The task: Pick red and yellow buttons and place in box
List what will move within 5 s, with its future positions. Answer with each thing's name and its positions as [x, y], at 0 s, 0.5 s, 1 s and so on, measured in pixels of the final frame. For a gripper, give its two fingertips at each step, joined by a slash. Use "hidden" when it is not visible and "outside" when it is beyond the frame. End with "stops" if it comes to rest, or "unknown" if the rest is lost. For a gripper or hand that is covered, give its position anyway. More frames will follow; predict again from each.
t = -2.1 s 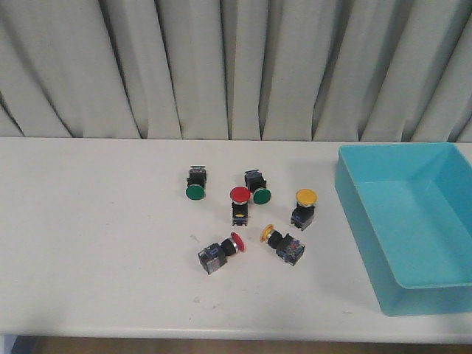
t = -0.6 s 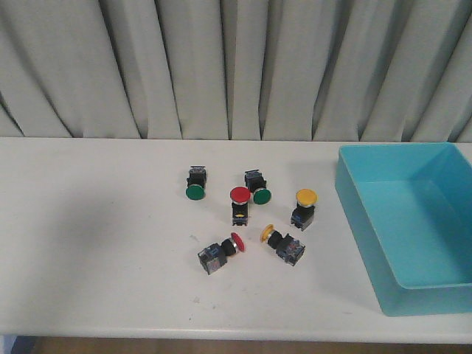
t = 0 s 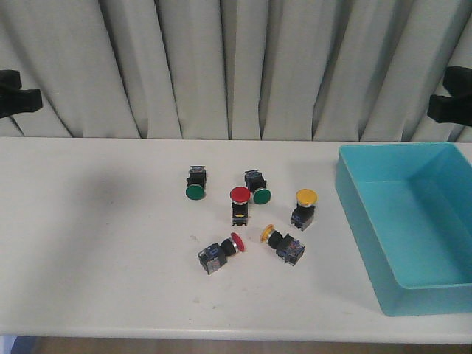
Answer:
red push button: [240, 206] [240, 206] [240, 206] [240, 206] [240, 206] [243, 193] [254, 139] [275, 127] [297, 126] [302, 124] [303, 123]
robot's left gripper: [2, 82]/[21, 84] [135, 91]/[178, 101] [220, 157]/[251, 170] [229, 190]/[256, 202] [238, 196]/[261, 204] [242, 198]/[257, 203] [248, 133]/[267, 134] [289, 120]/[310, 110] [295, 129]/[316, 115] [297, 131]/[318, 117] [299, 127]/[320, 116]
robot's right gripper: [448, 79]/outside [402, 121]/[461, 112] [399, 134]/[455, 128] [382, 152]/[432, 147] [383, 152]/[430, 147] [383, 154]/[427, 150] [321, 179]/[357, 156] [293, 181]/[325, 149] [293, 168]/[323, 140] [296, 154]/[317, 134] [296, 152]/[317, 132]

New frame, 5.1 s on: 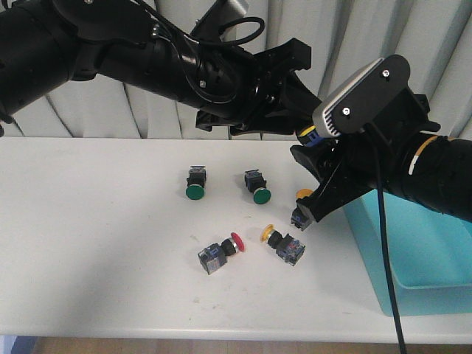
red push button: [303, 122] [331, 114] [359, 106] [387, 107] [416, 147] [399, 187] [381, 228] stops
robot's left gripper: [299, 127]/[320, 116] [300, 125]/[323, 116] [293, 130]/[332, 123] [276, 135]/[292, 144] [164, 92]/[164, 92] [157, 94]/[157, 94] [162, 92]/[163, 93] [212, 43]/[225, 50] [277, 102]/[305, 116] [305, 154]/[330, 169] [301, 191]/[325, 204]
robot's right gripper: [296, 152]/[317, 131] [296, 152]/[317, 132] [296, 149]/[318, 129] [381, 125]/[408, 116] [402, 174]/[426, 172] [378, 223]/[399, 223] [374, 225]/[399, 225] [398, 157]/[433, 157] [448, 104]/outside [448, 110]/outside [414, 120]/[459, 111]

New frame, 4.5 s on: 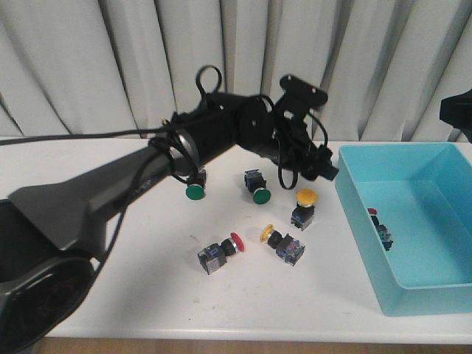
yellow push button: [304, 209] [303, 209] [302, 209] [310, 182] [293, 95] [307, 95] [321, 95] [329, 97] [335, 99] [347, 97] [358, 95]
robot's left gripper: [305, 155]/[330, 170] [301, 191]/[325, 205] [304, 200]/[319, 209] [310, 169]/[326, 177] [287, 80]/[308, 85] [296, 79]/[320, 81] [306, 83]/[331, 85] [322, 91]/[349, 93] [327, 97]/[353, 101] [328, 97]/[360, 112] [324, 91]/[361, 109]
robot's right gripper: [448, 110]/outside [414, 120]/[458, 111] [411, 123]/[455, 113] [397, 145]/[436, 133] [323, 172]/[355, 149] [319, 160]/[353, 140] [316, 140]/[352, 119] [300, 137]/[334, 113] [307, 129]/[329, 113] [307, 129]/[329, 113] [310, 124]/[333, 109]

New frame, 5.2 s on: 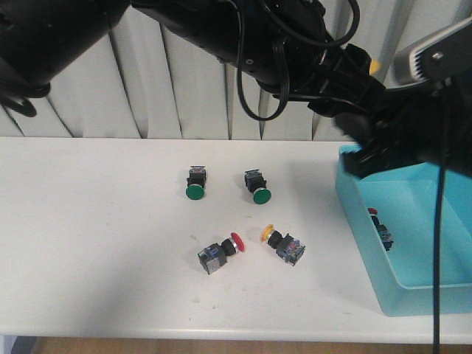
yellow push button: [363, 94] [444, 104] [417, 189] [401, 209] [391, 221] stops
robot's left gripper: [328, 85]/[366, 102] [251, 30]/[268, 43] [172, 4]/[172, 4] [147, 83]/[147, 83] [143, 76]/[143, 76] [86, 13]/[86, 13] outside outside outside outside outside
robot's right gripper: [340, 115]/[363, 103] [421, 117]/[446, 114] [403, 197]/[423, 198] [389, 219]/[407, 219] [376, 199]/[405, 198] outside outside stops

